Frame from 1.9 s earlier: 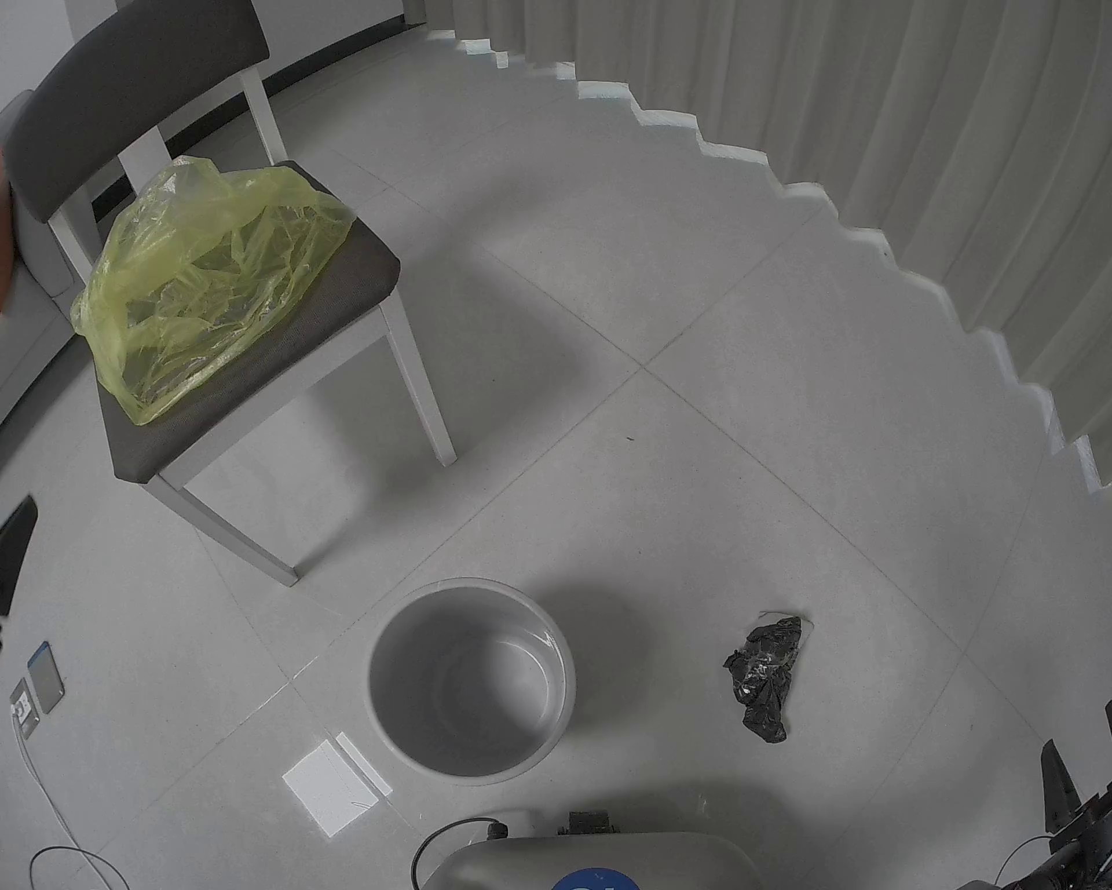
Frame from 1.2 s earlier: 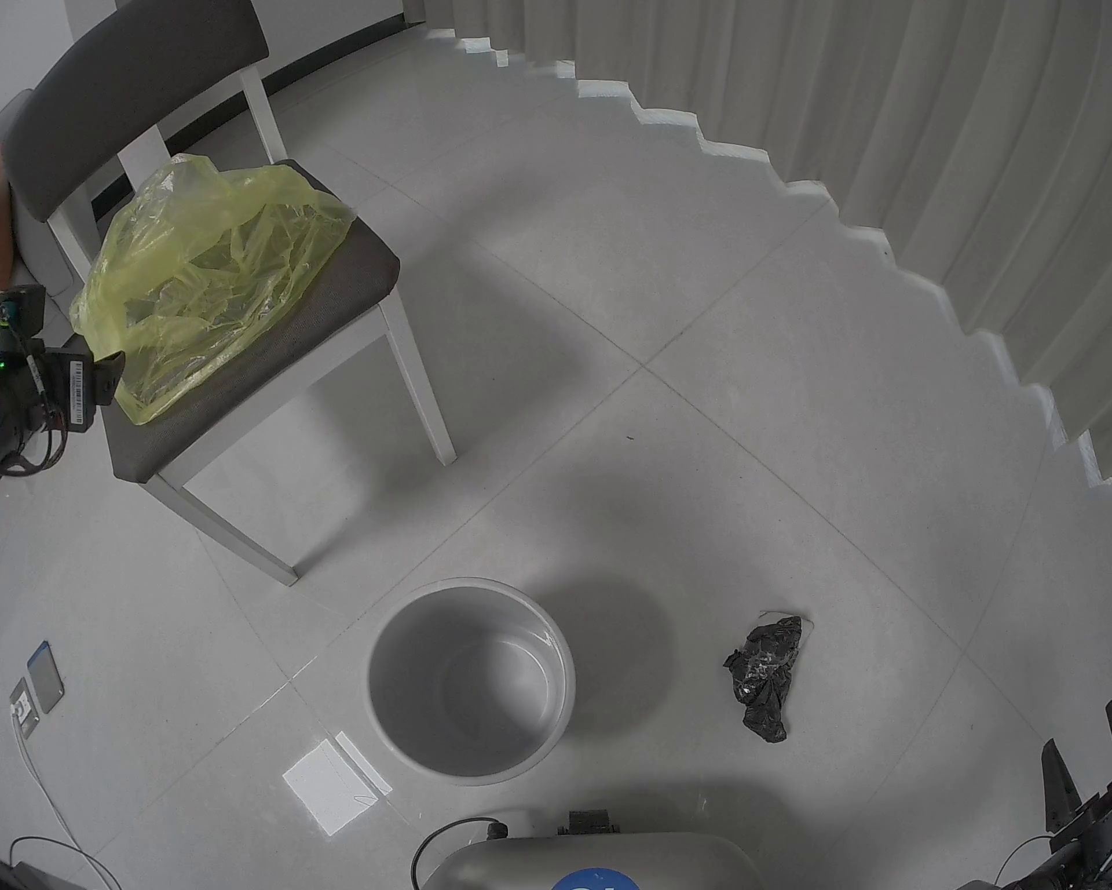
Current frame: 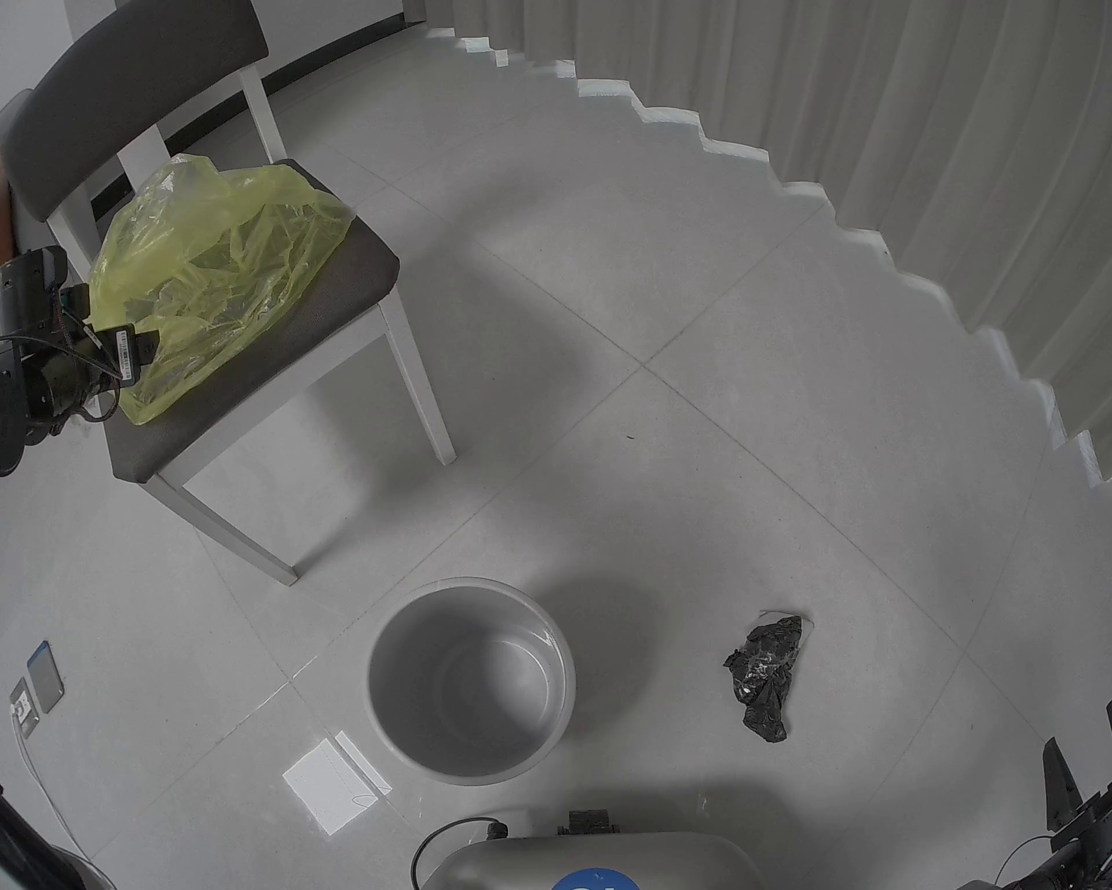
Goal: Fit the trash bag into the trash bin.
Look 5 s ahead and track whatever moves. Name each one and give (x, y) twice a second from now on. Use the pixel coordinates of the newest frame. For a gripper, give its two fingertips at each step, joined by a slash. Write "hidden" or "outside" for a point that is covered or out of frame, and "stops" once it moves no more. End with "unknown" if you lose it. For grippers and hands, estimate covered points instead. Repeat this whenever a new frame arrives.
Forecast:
yellow plastic trash bag: (205, 278) (205, 278) (206, 279) (209, 266) (223, 221) (258, 212) (324, 256) (351, 275) (386, 282) (395, 370) (404, 388)
robot's left gripper: (79, 359)/(152, 345) (78, 360)/(149, 344) (92, 369)/(135, 358) (117, 338)/(120, 338) (112, 254)/(116, 255) (131, 172)/(134, 173) (132, 187)/(133, 193) (147, 241)/(148, 250) (131, 286)/(131, 298) (149, 428)/(149, 444) (150, 455)/(150, 473)
robot's right gripper: (1055, 734)/(1111, 702) (1055, 734)/(1111, 702) (1055, 734)/(1111, 702) (1054, 735)/(1111, 701) outside outside outside outside (1020, 279)/(1053, 292) (916, 183)/(964, 209) (799, 246)/(862, 255)

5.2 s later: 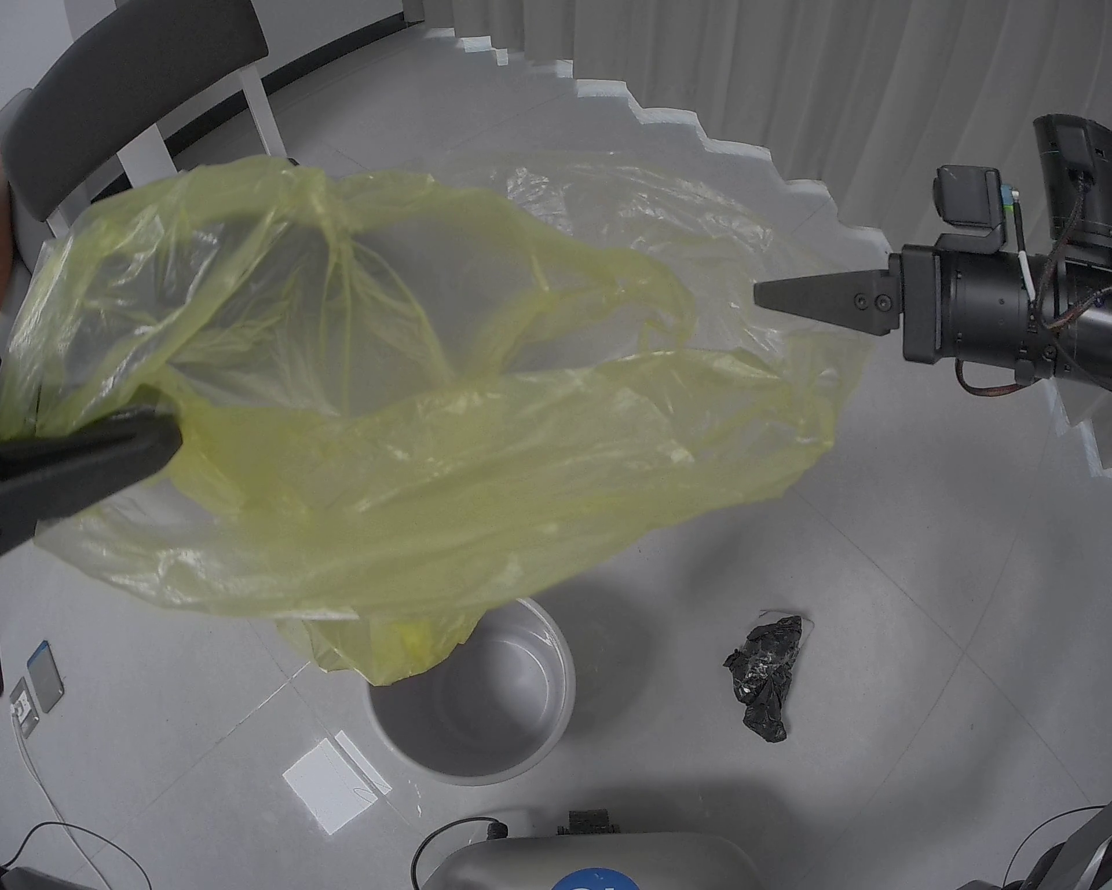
yellow plastic trash bag: (408, 395) (408, 414) (420, 398) (453, 396) (492, 525) (504, 575) (488, 561) (474, 549) (468, 556) (467, 581) (457, 577)
robot's left gripper: (149, 456)/(149, 474) (139, 476)/(139, 495) (165, 449)/(166, 465) (192, 432)/(195, 436) (240, 598)/(244, 602) (310, 612)/(315, 615) (312, 626)/(316, 629) (296, 605)/(301, 608) (305, 625)/(309, 627) (325, 649)/(329, 651) (262, 610)/(266, 612)
robot's right gripper: (766, 278)/(833, 280) (763, 318)/(792, 314) (778, 345)/(781, 344) (809, 432)/(812, 431) (793, 493)/(796, 491) (722, 535)/(725, 532) (683, 534)/(687, 532) (677, 500)/(681, 498) (661, 507)/(664, 505) (646, 555)/(650, 553) (639, 498)/(643, 496)

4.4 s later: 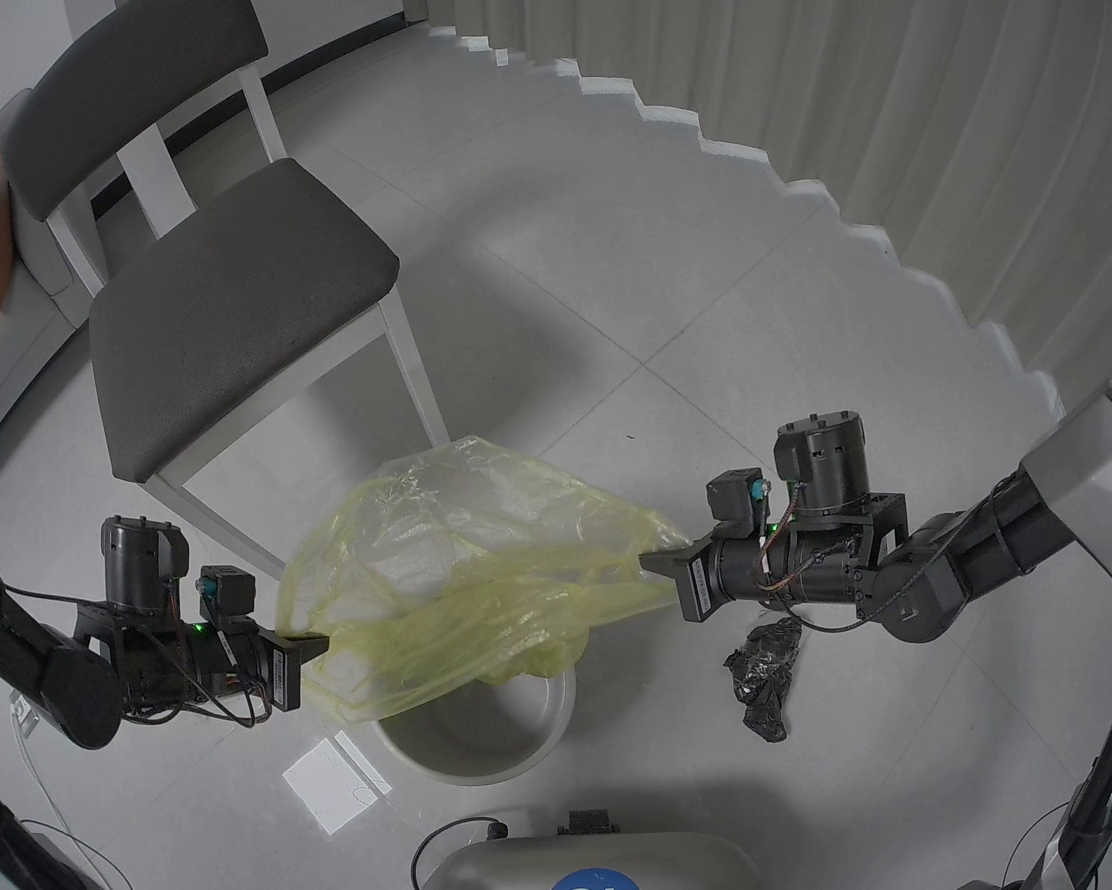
yellow plastic trash bag: (469, 582) (459, 578) (449, 573) (440, 568) (448, 595) (456, 621) (464, 647) (469, 639) (474, 631) (481, 628) (490, 629)
robot's left gripper: (323, 649)/(326, 651) (273, 622)/(276, 624) (250, 605)/(253, 607) (275, 632)/(279, 634) (315, 685)/(318, 687) (309, 720)/(312, 722) (318, 719)/(321, 720) (344, 707)/(348, 709) (344, 691)/(347, 692) (349, 673)/(352, 674) (359, 668)/(362, 670)
robot's right gripper: (649, 549)/(652, 547) (639, 511)/(642, 509) (648, 501)/(651, 499) (641, 531)/(645, 529) (631, 578)/(634, 577) (649, 617)/(652, 615) (653, 612)/(656, 610) (659, 608)/(661, 606) (662, 583)/(665, 581) (643, 574)/(691, 547) (674, 550)/(737, 516)

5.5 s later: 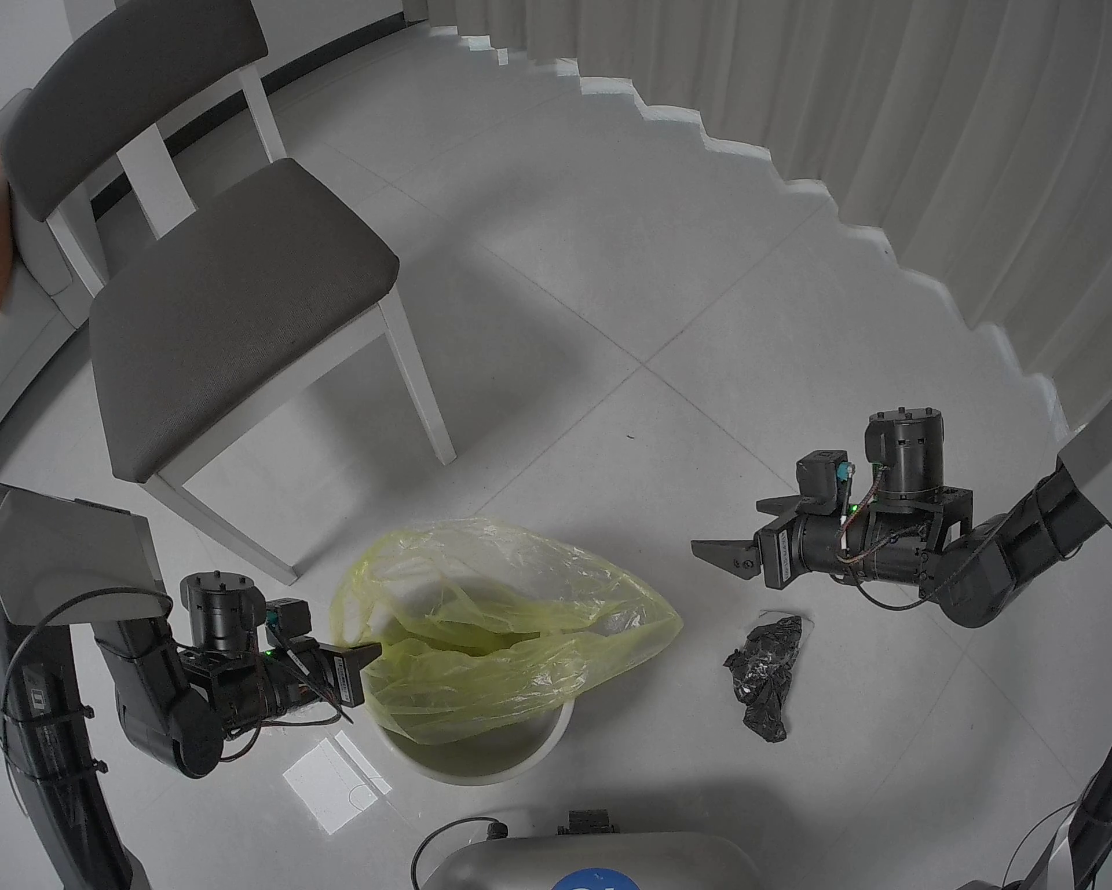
yellow plastic trash bag: (492, 628) (486, 624) (479, 606) (473, 579) (469, 562) stops
robot's left gripper: (377, 655)/(381, 656) (347, 643)/(403, 656) (324, 639)/(387, 655) (322, 645)/(385, 660) (311, 628)/(374, 636) (307, 637)/(371, 646) (308, 634)/(374, 647) (307, 629)/(374, 643) stops
robot's right gripper: (702, 534)/(765, 500) (711, 524)/(774, 490) (718, 518)/(781, 484) (725, 517)/(788, 483) (720, 514)/(784, 479) (672, 509)/(738, 467) (673, 581)/(718, 493) (660, 559)/(703, 471) (632, 511)/(675, 429) (587, 465)/(651, 422) (611, 439)/(695, 443)

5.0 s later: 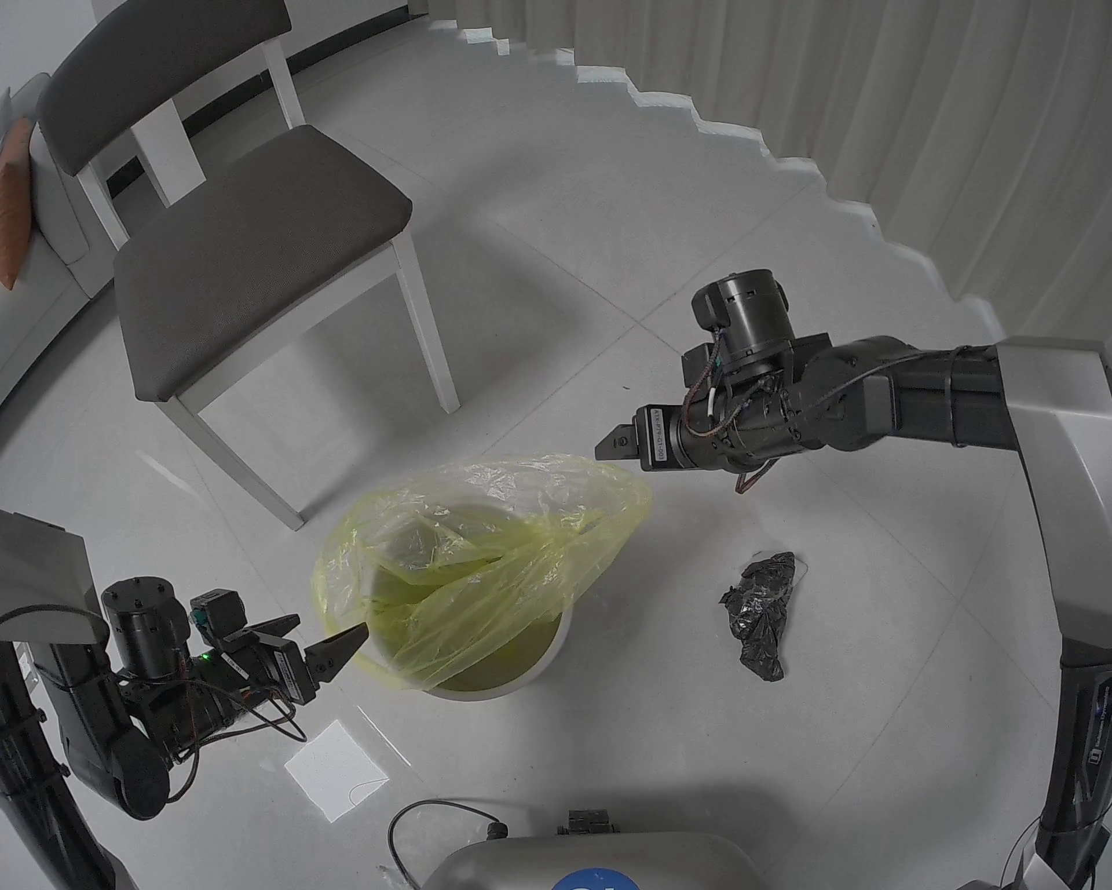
robot's left gripper: (300, 627)/(366, 640) (298, 632)/(364, 644) (298, 638)/(364, 649) (298, 642)/(364, 653) (297, 643)/(362, 655) (296, 643)/(362, 655) (295, 646)/(361, 657) (294, 659)/(359, 671) (296, 673)/(361, 686) stops
robot's right gripper: (611, 439)/(695, 443) (592, 466)/(680, 470) (567, 507)/(655, 506) (558, 542)/(644, 536) (557, 546)/(642, 537) (548, 529)/(634, 518) (568, 529)/(614, 523) (588, 523)/(593, 522) (580, 551)/(585, 550) (591, 601)/(595, 600) (601, 621)/(605, 620)

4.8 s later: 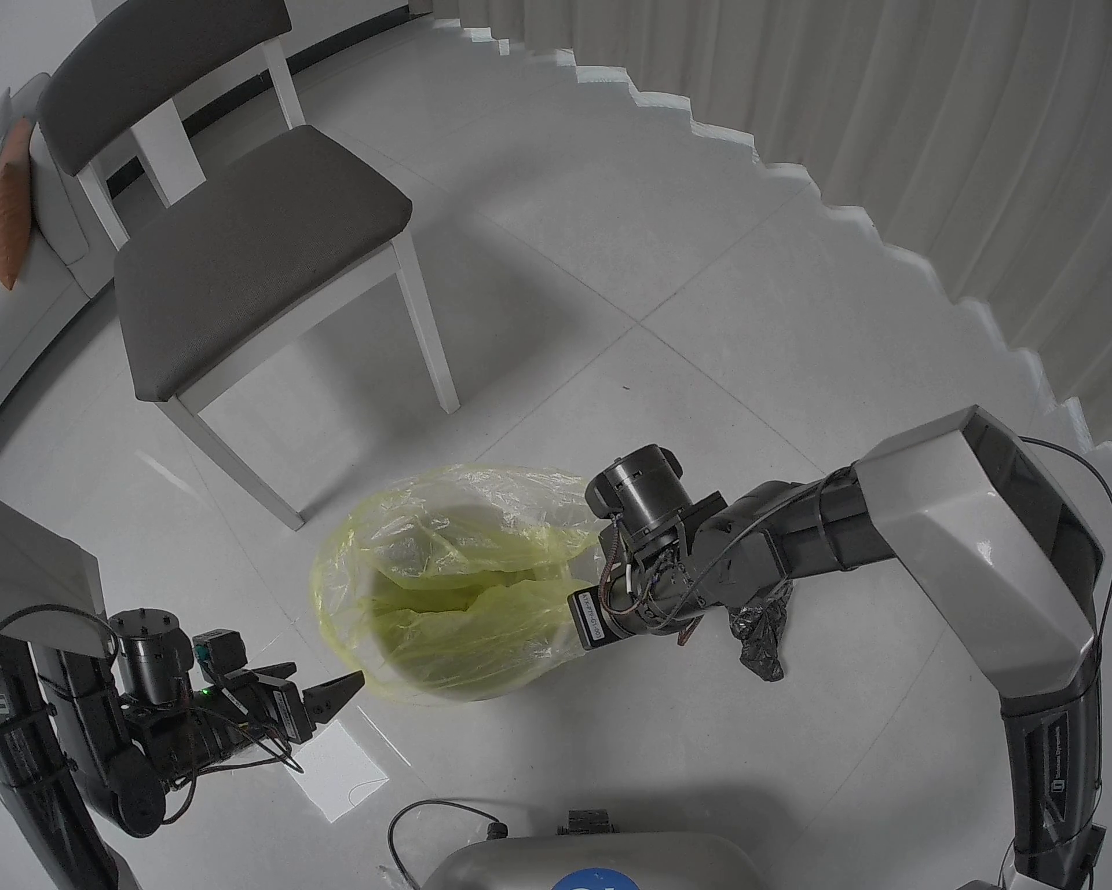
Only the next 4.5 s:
yellow plastic trash bag: (467, 579) (468, 585) (468, 590) (466, 597) (466, 598) (464, 601) (463, 605) (464, 615) (466, 624) (466, 634)
robot's left gripper: (296, 675)/(362, 688) (296, 675)/(362, 687) (296, 673)/(362, 686) (305, 660)/(373, 677) (329, 657)/(371, 666) (344, 669)/(348, 670) (342, 667)/(345, 667) (346, 677)/(349, 678) (357, 674)/(360, 675) (352, 663)/(379, 673)
robot's right gripper: (599, 611)/(603, 610) (607, 635)/(611, 634) (602, 644)/(605, 643) (597, 651)/(601, 650) (597, 655)/(601, 654) (599, 655)/(602, 654) (597, 655)/(601, 654) (598, 662)/(601, 661) (608, 674)/(611, 673) (606, 691)/(636, 683)

